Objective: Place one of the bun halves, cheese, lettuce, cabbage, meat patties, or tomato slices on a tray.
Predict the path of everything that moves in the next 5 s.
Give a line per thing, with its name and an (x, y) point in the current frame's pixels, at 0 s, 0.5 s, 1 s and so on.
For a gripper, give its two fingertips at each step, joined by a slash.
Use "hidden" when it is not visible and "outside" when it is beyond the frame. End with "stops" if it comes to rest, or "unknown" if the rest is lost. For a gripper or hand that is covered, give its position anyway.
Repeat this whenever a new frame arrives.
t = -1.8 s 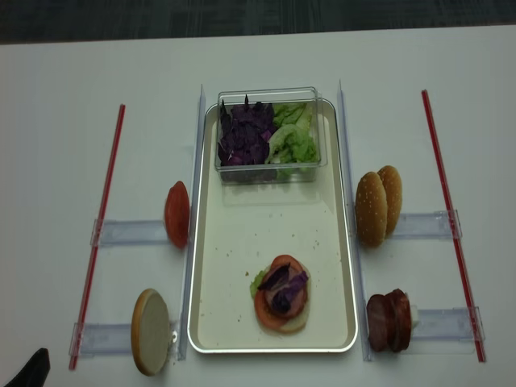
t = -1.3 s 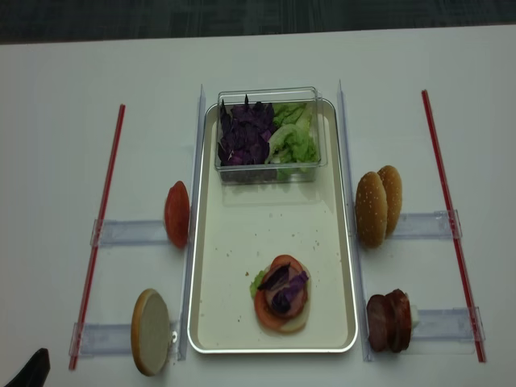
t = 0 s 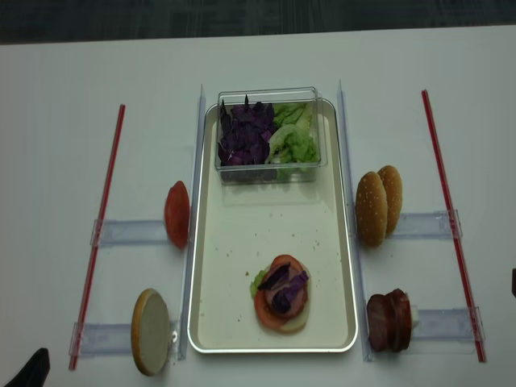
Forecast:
sesame bun top: (388, 202) (388, 202) (388, 201) (388, 200) (388, 199) (388, 200) (388, 201) (387, 202) (385, 201) (384, 200) (385, 179)
right gripper: outside outside (454, 194)/(467, 194) (421, 189)/(453, 187) (392, 187)/(437, 184) (376, 196)/(419, 192) (360, 204)/(401, 200) (354, 209)/(394, 204) (358, 207)/(389, 203) (362, 205)/(382, 202) (362, 198)/(382, 195)

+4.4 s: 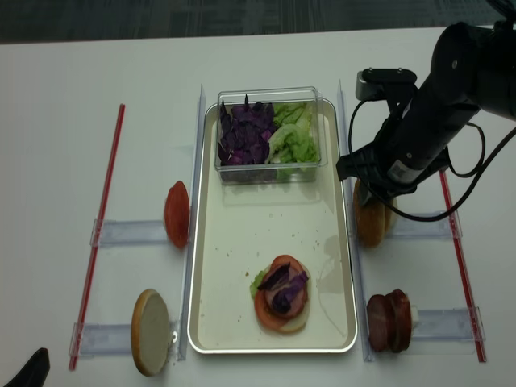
sesame bun top: (369, 210) (370, 203) (371, 198) (369, 202) (359, 204) (338, 218) (307, 256) (290, 270) (280, 276) (272, 280) (271, 282)
sesame bun top: (384, 201) (385, 183) (380, 159) (372, 152) stops
right gripper: (362, 206)/(382, 202) (362, 200)/(382, 196) (363, 195)/(383, 192) (362, 198)/(381, 194) (352, 199)/(371, 196) (333, 215)/(351, 212) (303, 251)/(318, 251) (286, 265)/(301, 265) (277, 271)/(292, 271) (270, 272)/(284, 273) (270, 273)/(283, 274)

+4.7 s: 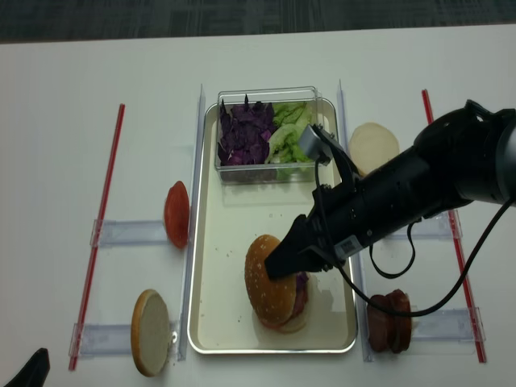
sesame bun top: (270, 281) (272, 282) (274, 284) (276, 283) (279, 282) stops
right gripper: (268, 272)/(282, 273) (270, 274)/(284, 275) (272, 276)/(285, 276) (275, 272)/(287, 274) (278, 265)/(289, 270) (280, 267)/(290, 271) (282, 270)/(291, 274) (284, 271)/(294, 275) (287, 266)/(297, 271) (290, 259)/(298, 264) (319, 223)/(325, 229)

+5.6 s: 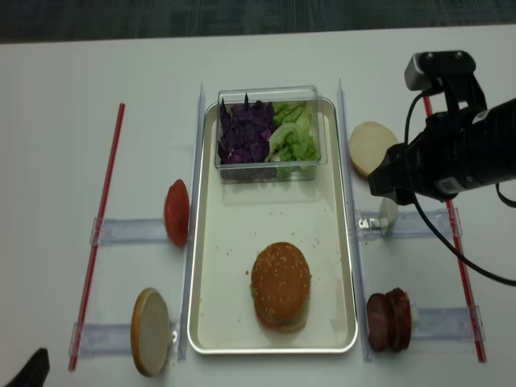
right gripper: (371, 189)/(375, 194) (403, 182)/(408, 188) (435, 171)/(441, 176) (458, 207)/(462, 213) (490, 258)/(494, 265) outside outside outside outside outside outside

